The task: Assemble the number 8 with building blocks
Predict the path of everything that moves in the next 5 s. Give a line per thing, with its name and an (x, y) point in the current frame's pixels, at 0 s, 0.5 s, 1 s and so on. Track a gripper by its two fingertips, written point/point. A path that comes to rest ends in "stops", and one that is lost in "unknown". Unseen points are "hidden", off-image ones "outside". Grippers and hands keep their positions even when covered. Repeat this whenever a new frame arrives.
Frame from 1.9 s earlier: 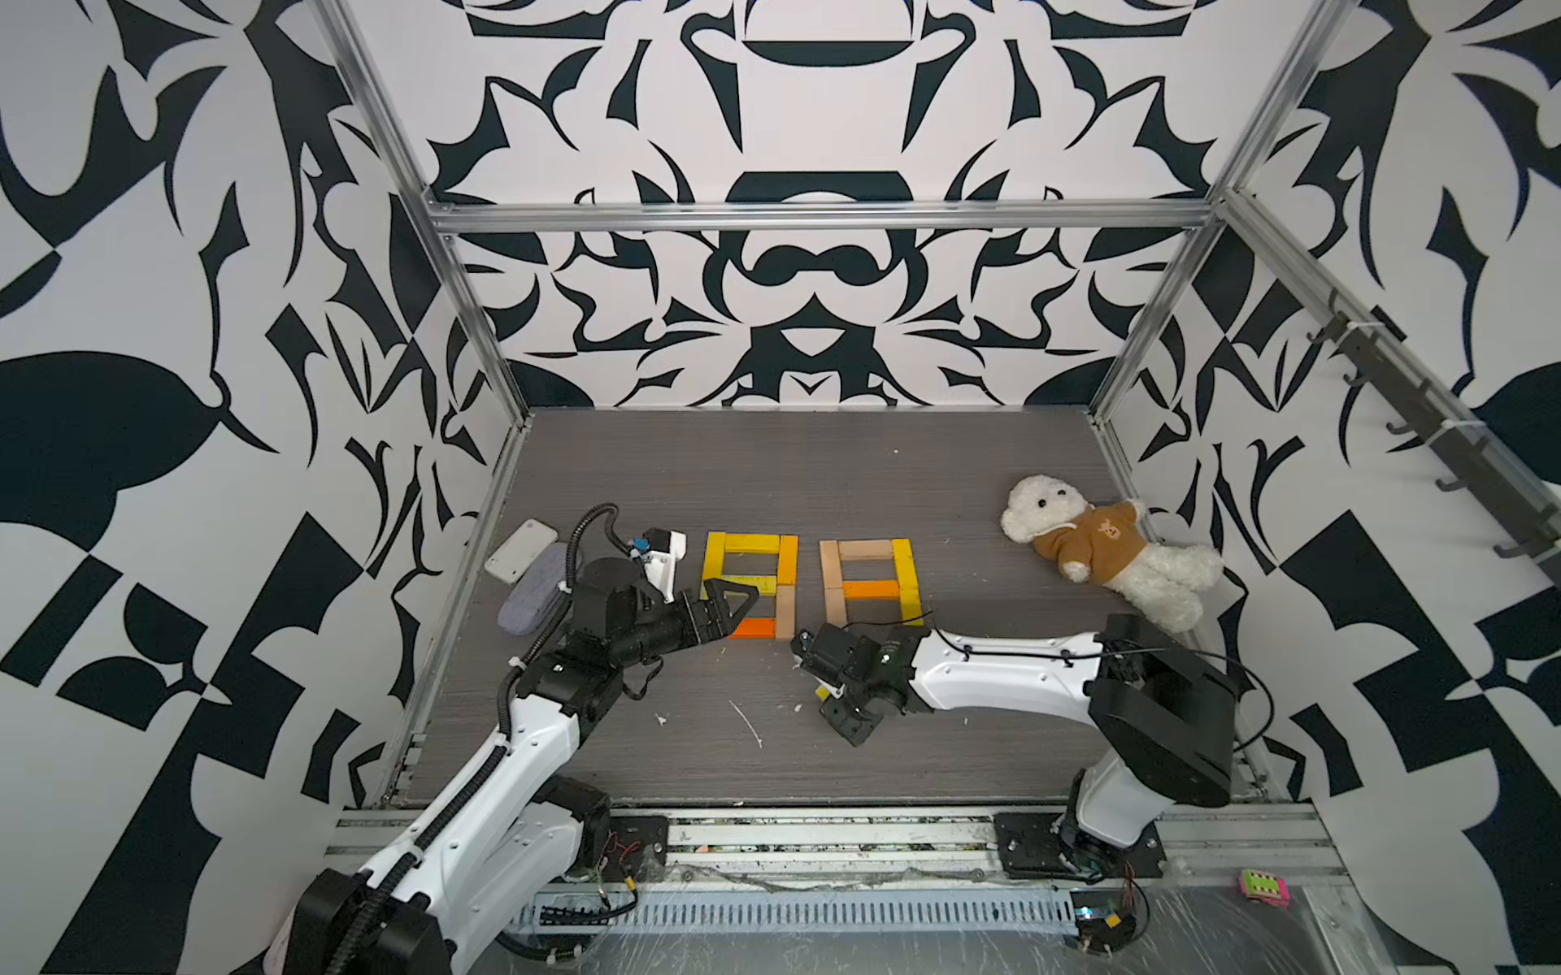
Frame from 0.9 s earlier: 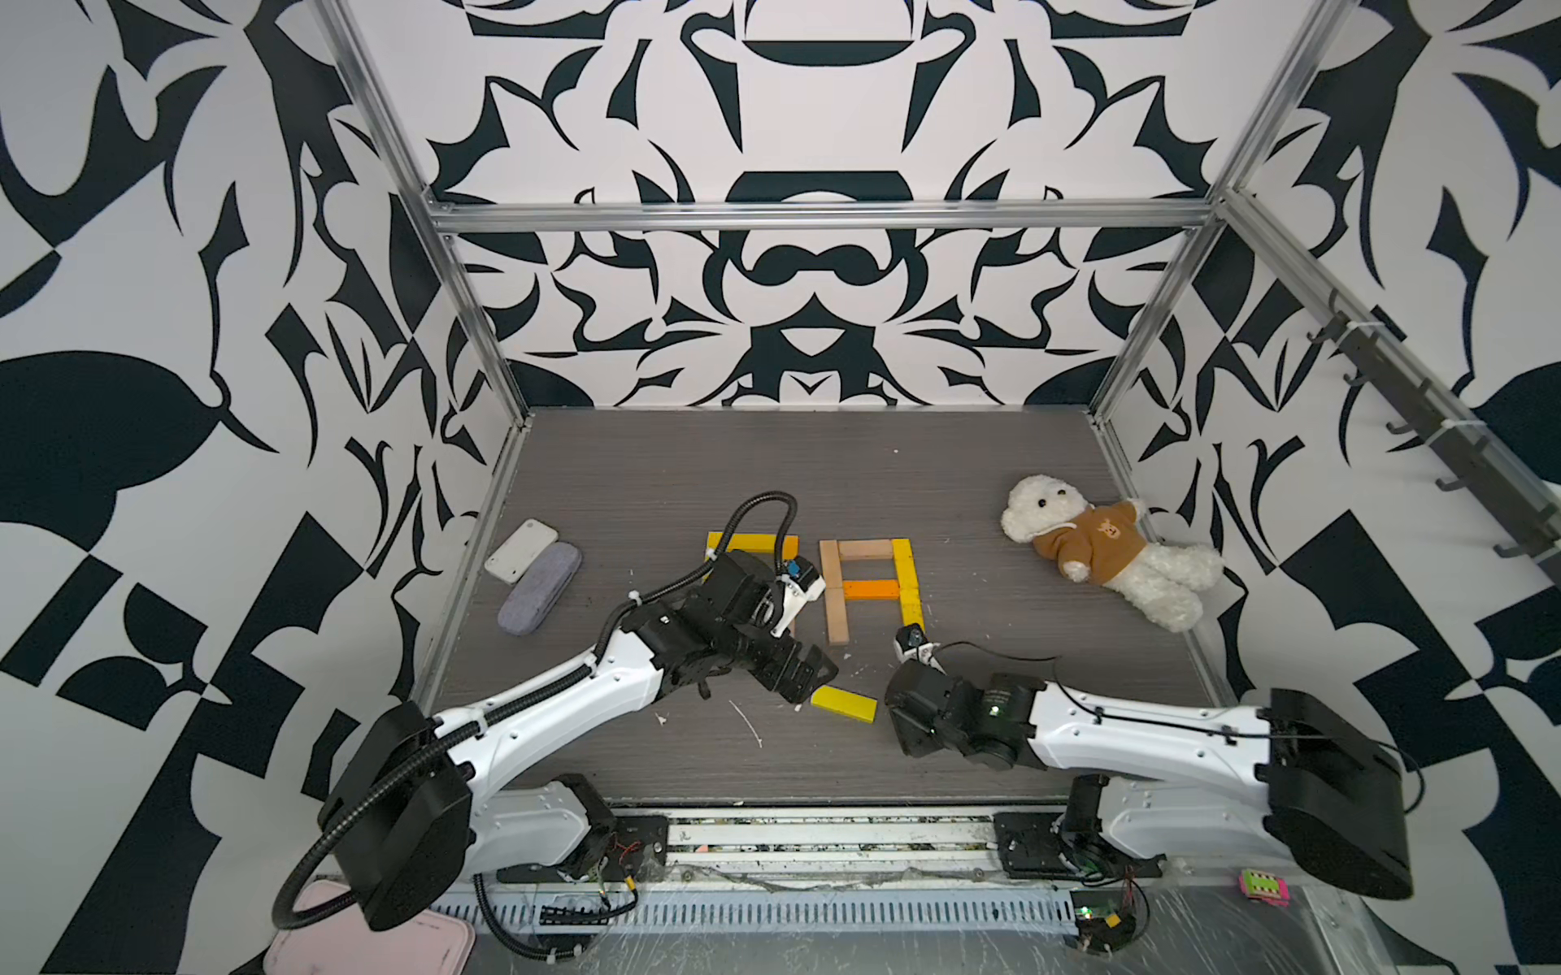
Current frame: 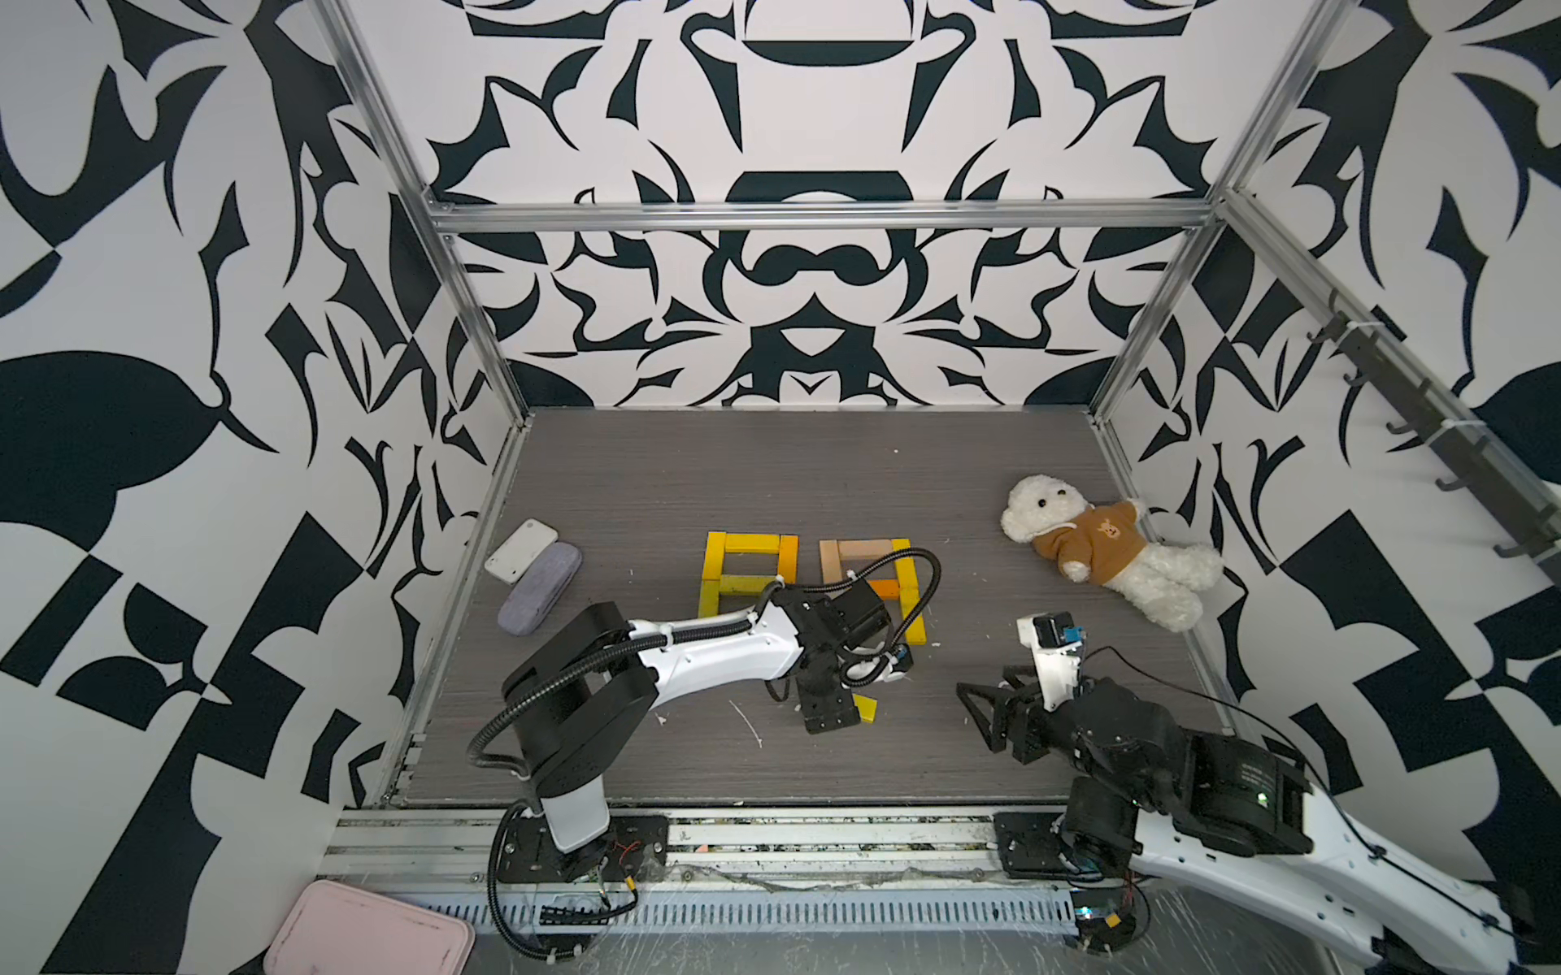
yellow rectangular block: (844, 702) (842, 704) (846, 703) (857, 681) (872, 644) stops
robot's left gripper: (829, 671)/(840, 725) (846, 675)/(852, 718) (843, 688)/(846, 716) (859, 666)/(862, 687) (870, 630)/(873, 650) (884, 620)/(887, 640) (878, 616)/(881, 637) (878, 621)/(881, 642) (877, 616)/(882, 646) (881, 608)/(889, 649) (896, 586)/(915, 629)

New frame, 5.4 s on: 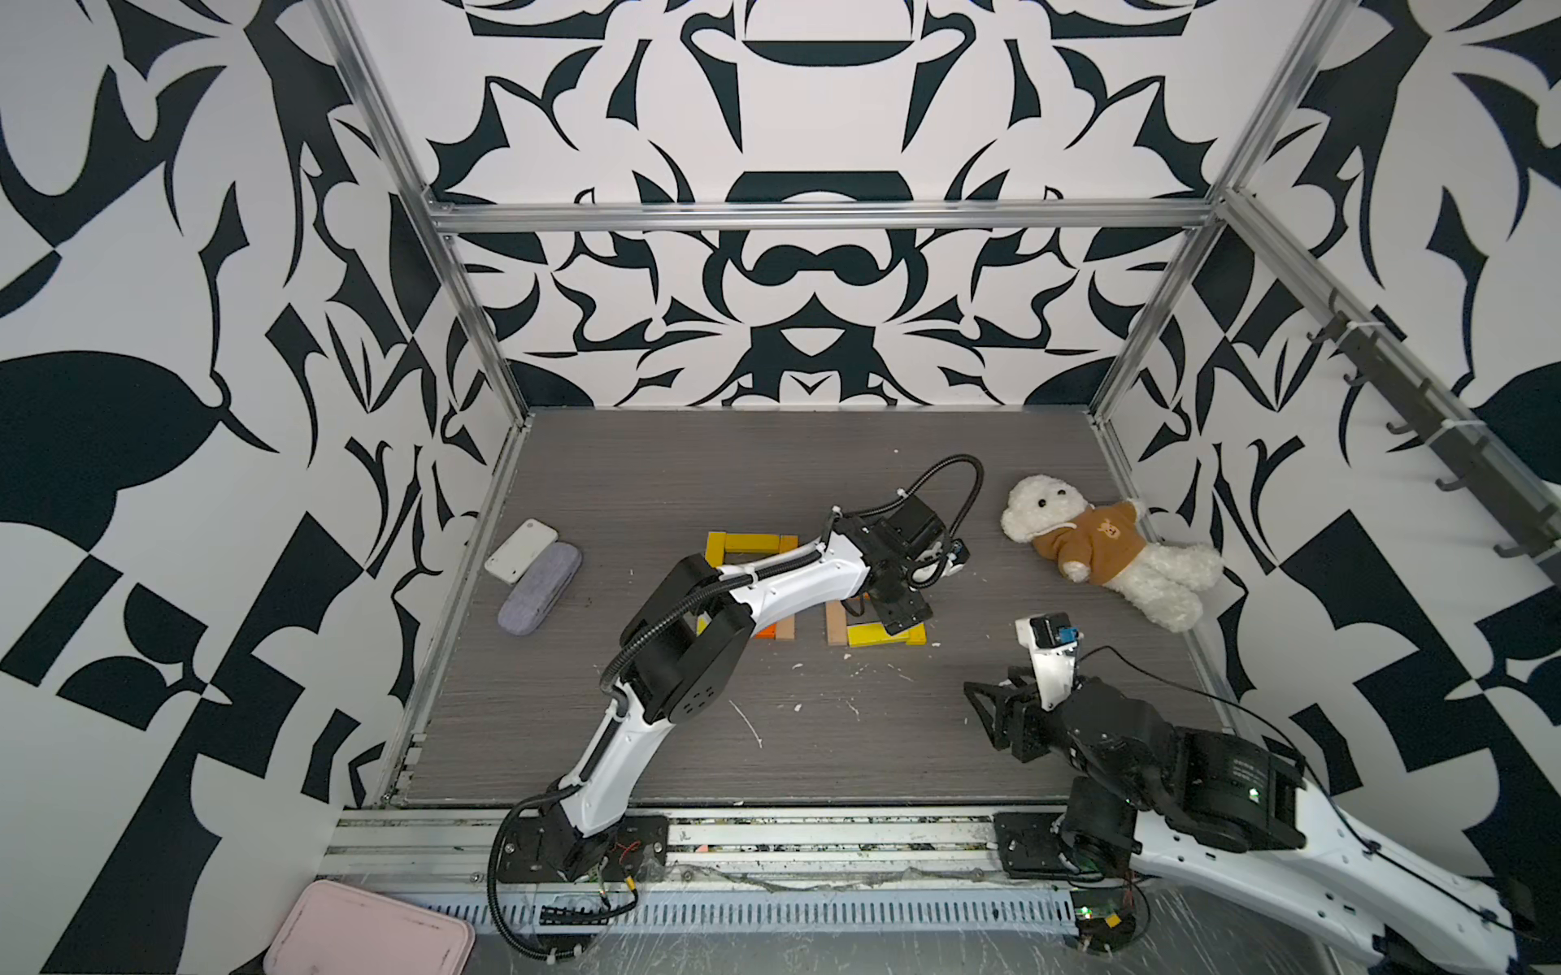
robot's left gripper: (893, 576)/(914, 620) (893, 576)/(914, 621) (891, 578)/(911, 623) (890, 579)/(912, 623) (854, 575)/(907, 612) (814, 633)/(877, 642) (819, 630)/(880, 633) (820, 634)/(880, 636) (828, 635)/(888, 635) (816, 621)/(877, 626) (691, 569)/(752, 560)
robot's right gripper: (962, 682)/(1001, 670) (962, 682)/(1001, 670) (961, 682)/(1001, 670) (961, 682)/(1001, 670) (960, 677)/(1002, 667) (953, 675)/(995, 665) (952, 674)/(994, 664) (951, 672)/(993, 662) (951, 672)/(993, 662) (947, 659)/(1000, 648) (969, 576)/(1034, 582)

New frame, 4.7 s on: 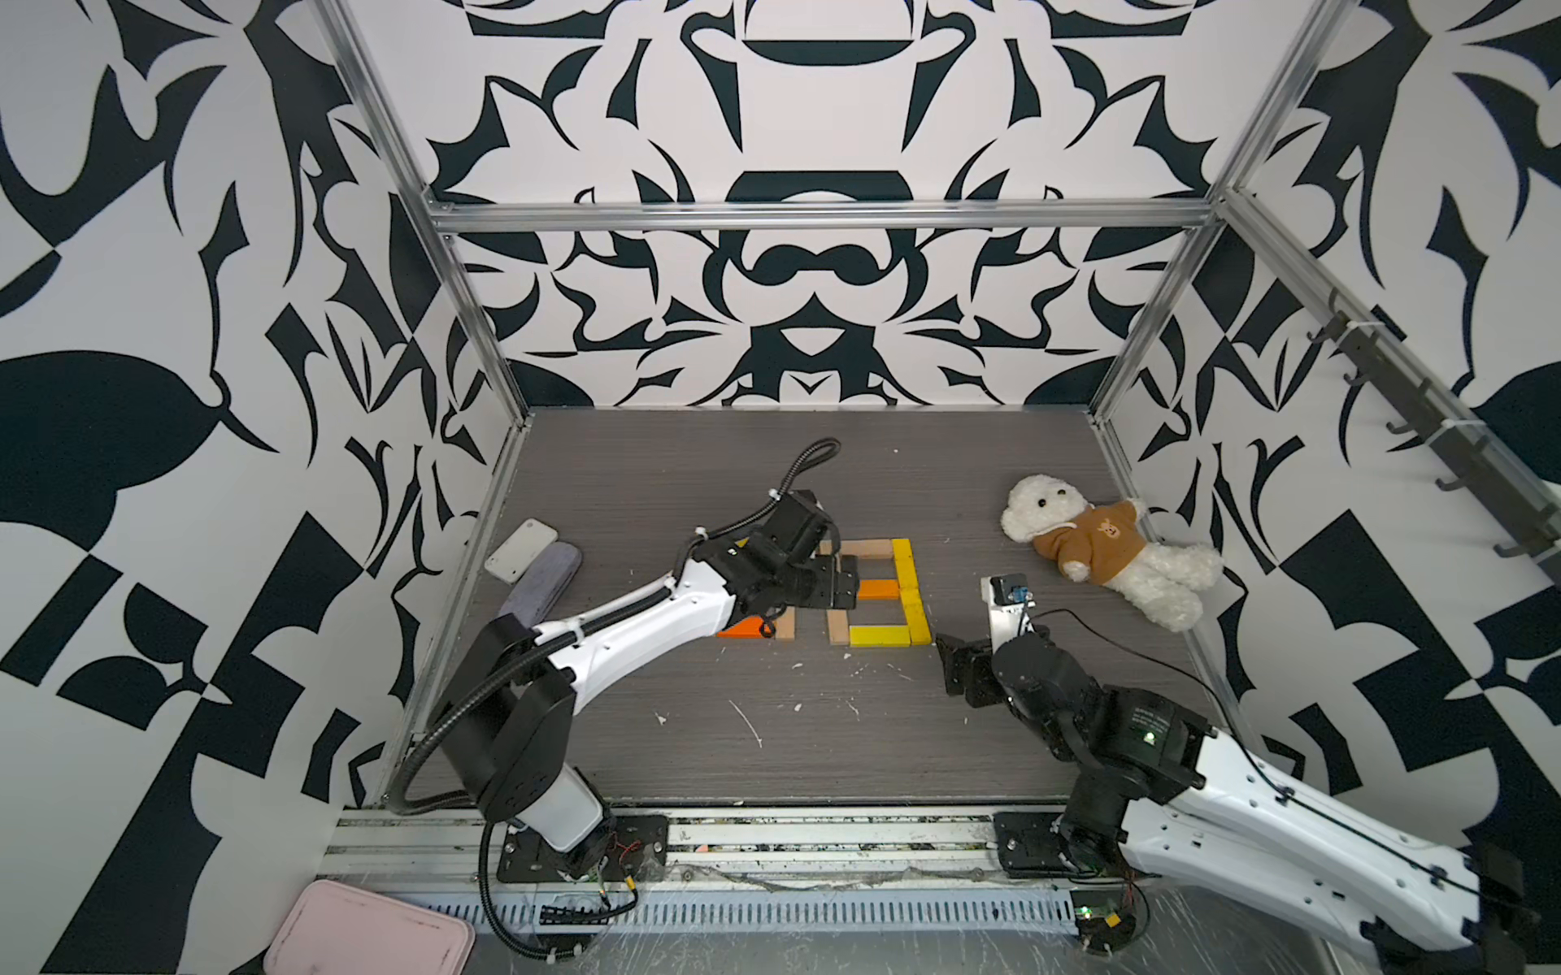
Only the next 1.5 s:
robot's left gripper: (794, 580)/(856, 582) (632, 574)/(696, 563) (584, 569)/(649, 565) (600, 555)/(659, 556)
robot's right gripper: (939, 633)/(996, 626) (994, 552)/(1062, 563) (1000, 575)/(1062, 583) (988, 558)/(1048, 562)

